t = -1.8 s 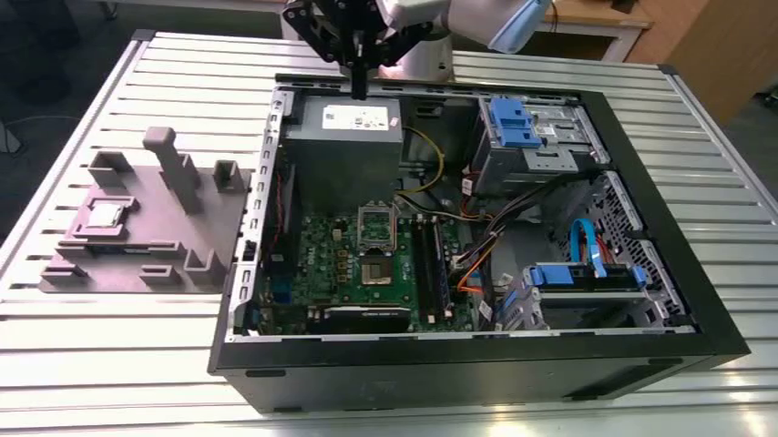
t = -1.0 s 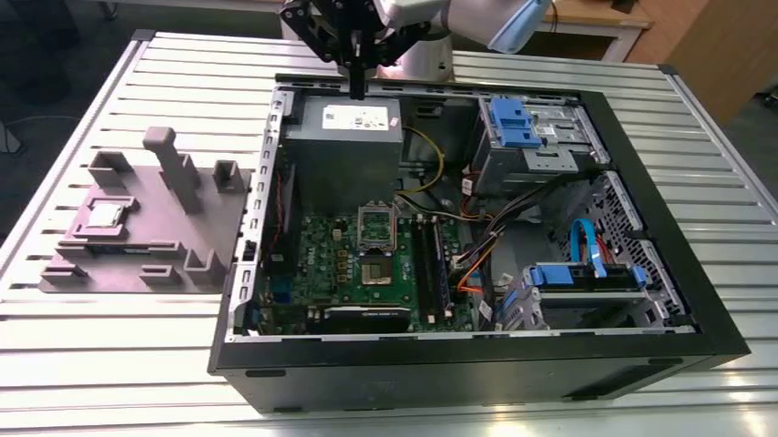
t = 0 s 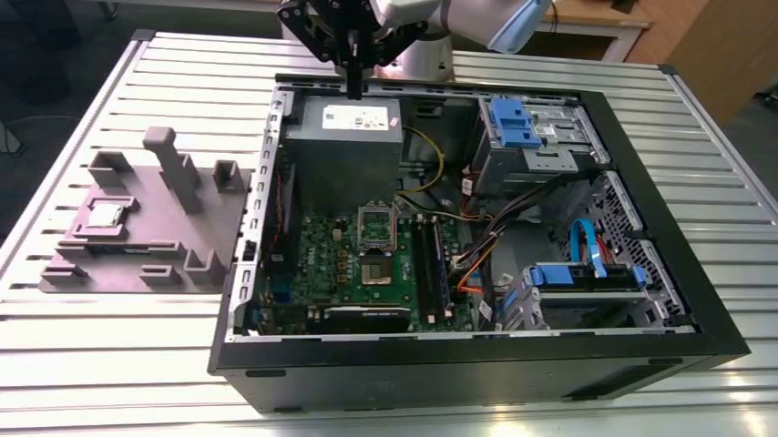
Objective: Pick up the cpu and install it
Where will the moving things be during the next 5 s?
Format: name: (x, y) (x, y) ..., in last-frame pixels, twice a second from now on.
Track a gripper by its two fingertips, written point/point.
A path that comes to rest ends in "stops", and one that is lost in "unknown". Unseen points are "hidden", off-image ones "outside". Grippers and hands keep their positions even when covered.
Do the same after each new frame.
gripper: (357, 98)/(356, 98) (355, 98)/(354, 98) (355, 98)/(354, 98) (353, 98)/(352, 98) (350, 98)/(350, 98) (348, 98)/(348, 97) (346, 98)/(346, 97) stops

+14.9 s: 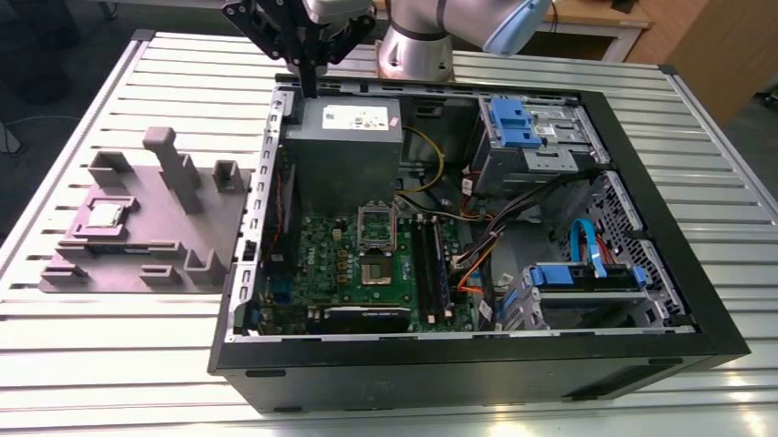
gripper: (314, 97)/(313, 97) (312, 97)/(311, 97) (310, 97)/(310, 97) (308, 97)/(308, 97) (307, 97)/(307, 97) (305, 97)/(305, 97) (303, 97)/(302, 97) (301, 97)/(300, 97) stops

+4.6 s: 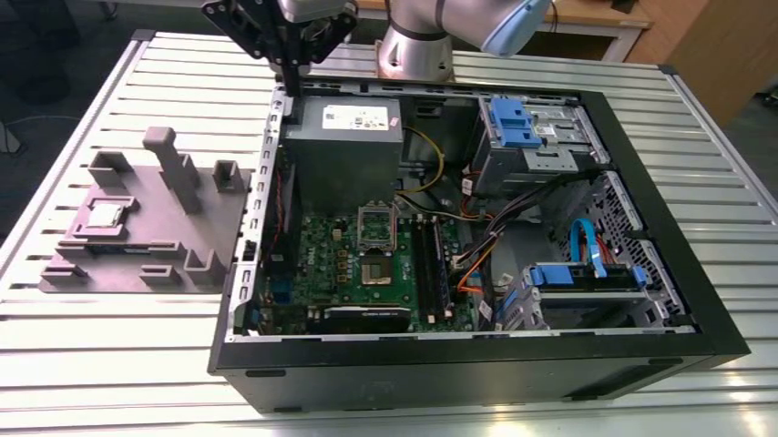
gripper: (297, 97)/(297, 97) (295, 97)/(294, 97) (293, 97)/(293, 97) (292, 97)/(291, 97) (289, 97)/(289, 97) (285, 98)/(284, 97) (283, 98)/(283, 98) (276, 98)/(275, 98) stops

